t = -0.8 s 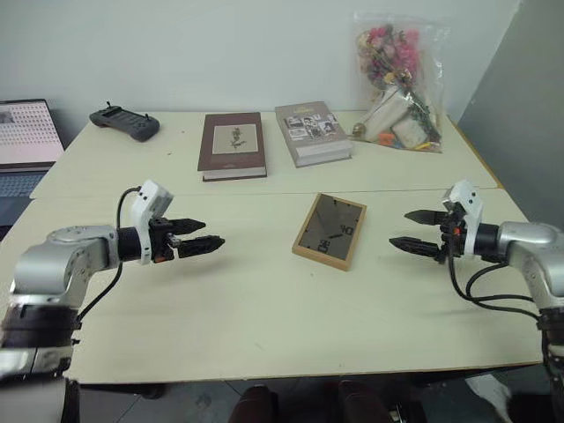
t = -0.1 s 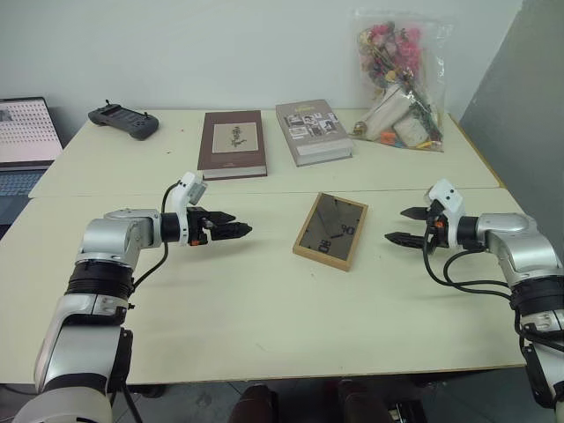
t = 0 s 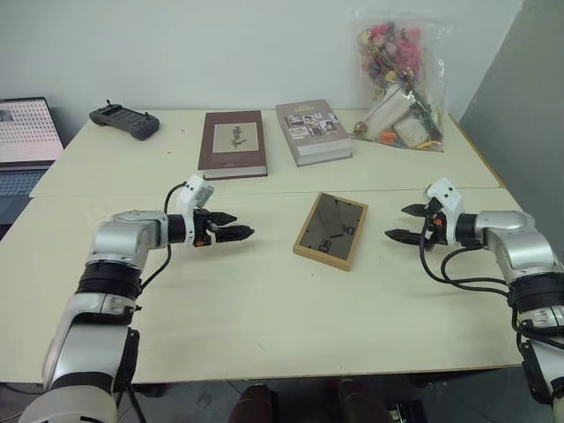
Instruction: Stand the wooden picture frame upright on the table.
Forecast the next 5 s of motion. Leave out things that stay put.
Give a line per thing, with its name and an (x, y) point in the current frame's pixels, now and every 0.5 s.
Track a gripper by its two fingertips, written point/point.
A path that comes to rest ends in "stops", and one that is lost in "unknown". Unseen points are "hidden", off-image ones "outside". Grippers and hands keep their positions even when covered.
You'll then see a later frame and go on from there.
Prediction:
wooden picture frame: (330, 231) (330, 231) (315, 230) (298, 243) (291, 251) (290, 252) (287, 255) (279, 259) (277, 253) (279, 229) (279, 209)
left gripper: (238, 219)/(256, 231) (272, 206)/(284, 217) (287, 219)/(290, 221) (272, 263)/(274, 265) (262, 285)/(264, 284) (249, 287)/(254, 279) (255, 287)/(262, 273) (271, 283)/(277, 273) (280, 278)/(285, 271) (280, 261)/(284, 254) (275, 245)/(279, 238)
right gripper: (400, 210)/(384, 233) (377, 215)/(368, 226) (345, 220)/(344, 222) (329, 237)/(328, 239) (325, 245)/(324, 247) (332, 237)/(331, 239) (322, 242)/(321, 244) (307, 249)/(306, 251) (315, 242)/(314, 244) (311, 204)/(304, 217) (284, 175)/(268, 205)

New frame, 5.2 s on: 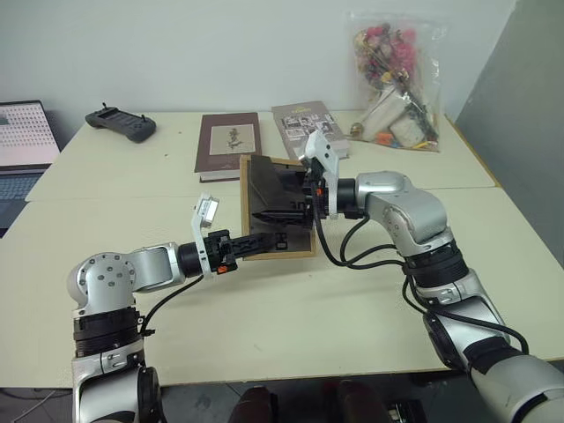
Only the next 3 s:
wooden picture frame: (278, 208) (287, 223) (282, 222) (288, 233) (288, 237) (289, 224) (288, 211)
left gripper: (274, 245)/(278, 238) (281, 256)/(284, 250) (275, 249)/(278, 242) (281, 259)/(285, 254) (282, 263)/(287, 255) (255, 252)/(274, 250) (233, 243)/(263, 258)
right gripper: (270, 179)/(252, 215) (293, 201)/(295, 239) (358, 184)/(352, 226) (307, 187)/(314, 220) (307, 205)/(312, 217) (301, 218)/(306, 222) (291, 236)/(297, 231)

